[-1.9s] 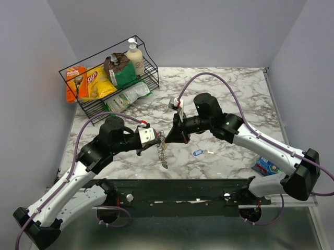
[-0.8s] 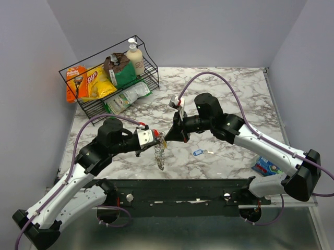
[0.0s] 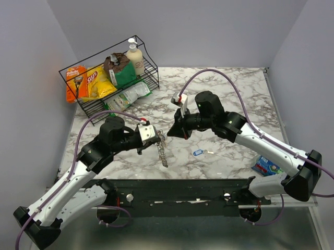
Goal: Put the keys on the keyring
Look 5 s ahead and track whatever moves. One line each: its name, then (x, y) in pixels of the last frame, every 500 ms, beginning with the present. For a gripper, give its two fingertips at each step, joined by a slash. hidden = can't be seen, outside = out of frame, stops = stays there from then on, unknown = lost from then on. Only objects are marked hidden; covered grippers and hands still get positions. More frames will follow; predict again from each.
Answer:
robot's right gripper: (167, 134)/(167, 134) (167, 134)/(167, 134) (168, 134)/(168, 134) (167, 134)/(167, 134) (167, 135)/(167, 134) (169, 139)/(175, 129) (186, 135)/(198, 129) (195, 150)/(206, 147) (199, 154)/(204, 152) (198, 149)/(198, 149) (194, 149)/(200, 147)

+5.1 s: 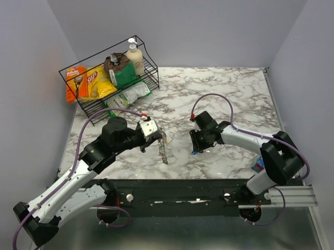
key with blue tag: (199, 151) (197, 150) (194, 145) (189, 145) (190, 148) (190, 150) hidden hidden (182, 142) (177, 141) (169, 140)
robot's right gripper: (194, 150)/(201, 148) (196, 149)/(198, 148) (193, 145)/(193, 145) (188, 147)/(190, 146) (186, 145)/(192, 143) (185, 151)/(190, 148) (188, 152)/(192, 150) (190, 151)/(190, 151) (186, 142)/(186, 142) (175, 137)/(175, 137) (168, 138)/(168, 138)

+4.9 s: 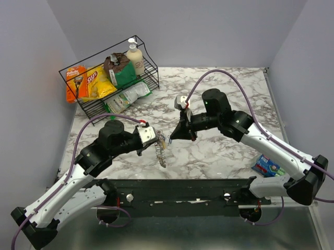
large metal keyring with small rings: (161, 148) (160, 148) (160, 148) (161, 148) (162, 149) (164, 151) (166, 152) (165, 154) (164, 155) (168, 155) (169, 160)
key with blue tag: (170, 140) (166, 141) (165, 142) (165, 144) (167, 145) (169, 146) (170, 147) (172, 148) (174, 149) (176, 151) (177, 155)
key with yellow tag: (164, 144) (163, 144) (162, 144) (163, 144) (164, 144) (165, 146) (167, 148) (168, 150) (169, 151) (172, 152) (173, 156)
robot's left gripper: (160, 139)/(160, 139) (160, 139)/(160, 139) (160, 139)/(160, 139) (160, 140)/(160, 140) (161, 140)/(161, 140) (162, 141)/(162, 141) (165, 143)/(165, 143) (166, 143)/(166, 143) (166, 143)/(166, 143) (165, 141)/(166, 147) (168, 142)/(168, 150)
robot's right gripper: (170, 137)/(170, 137) (164, 139)/(164, 139) (165, 139)/(165, 139) (165, 140)/(165, 140) (164, 141)/(166, 137) (173, 150)/(175, 133) (170, 149)/(168, 135) (167, 148)/(166, 139) (166, 143)/(166, 143) (168, 143)/(168, 143) (171, 147)/(171, 147)

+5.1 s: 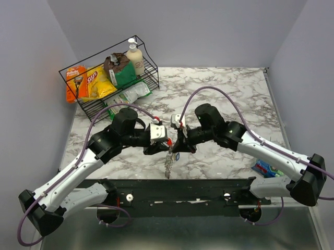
robot's left gripper: (169, 142)/(170, 149) (173, 145)/(174, 151) (174, 152)/(175, 156) (173, 152)/(174, 156) (175, 152)/(176, 156) (169, 146)/(171, 154) (171, 147)/(174, 153) (172, 149)/(173, 155) (174, 154)/(175, 157) stops

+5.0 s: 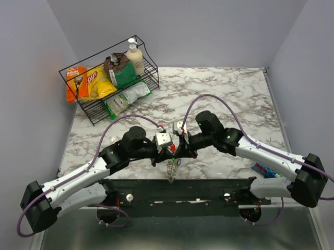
large metal keyring with small rings: (172, 166) (173, 165) (173, 163) (174, 160) (174, 159) (173, 160) (174, 158) (174, 159) stops
key with blue tag: (179, 161) (177, 161) (177, 158) (178, 156) (179, 155) (177, 155) (178, 155) (177, 155) (177, 155) stops
robot's left gripper: (174, 157)/(174, 157) (174, 155)/(174, 155) (171, 154)/(171, 154) (172, 152)/(172, 152) (173, 151)/(173, 151) (173, 151)/(173, 151) (173, 151)/(173, 151) (173, 151)/(173, 151) (174, 151)/(174, 151) (175, 151)/(175, 151) (175, 140)/(177, 148)
robot's right gripper: (174, 157)/(174, 157) (174, 157)/(174, 153) (176, 152)/(178, 139) (179, 151)/(178, 145) (177, 151)/(176, 150) (176, 153)/(176, 151) (177, 153)/(177, 150) (177, 153)/(176, 147) (177, 153)/(176, 146) (176, 151)/(176, 151) (177, 150)/(177, 150)

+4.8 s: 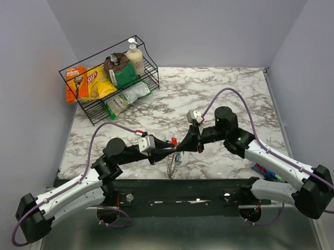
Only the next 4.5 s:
large metal keyring with small rings: (173, 162) (175, 161) (177, 161) (178, 161) (178, 161) (178, 161) (178, 160) (179, 156) (180, 152) (180, 153)
key with blue tag: (178, 157) (181, 157) (183, 157) (184, 157) (184, 157) (184, 156) (185, 154) (186, 150) (186, 143) (185, 145)
key with yellow tag: (175, 157) (177, 157) (180, 157) (181, 158) (181, 157) (182, 157) (182, 155) (182, 151) (181, 148) (181, 148)
robot's left gripper: (175, 146)/(176, 150) (180, 140)/(181, 148) (178, 151)/(178, 157) (180, 149)/(180, 153) (182, 149)/(182, 151) (182, 150)/(182, 150) (179, 150)/(179, 150) (179, 145)/(179, 145) (180, 142)/(180, 142) (181, 143)/(181, 143)
robot's right gripper: (176, 149)/(176, 149) (179, 149)/(179, 149) (180, 151)/(180, 151) (181, 151)/(181, 151) (181, 151)/(181, 151) (182, 150)/(182, 150) (182, 149)/(182, 141) (183, 146)/(185, 137) (183, 143)/(184, 137) (182, 146)/(183, 141)

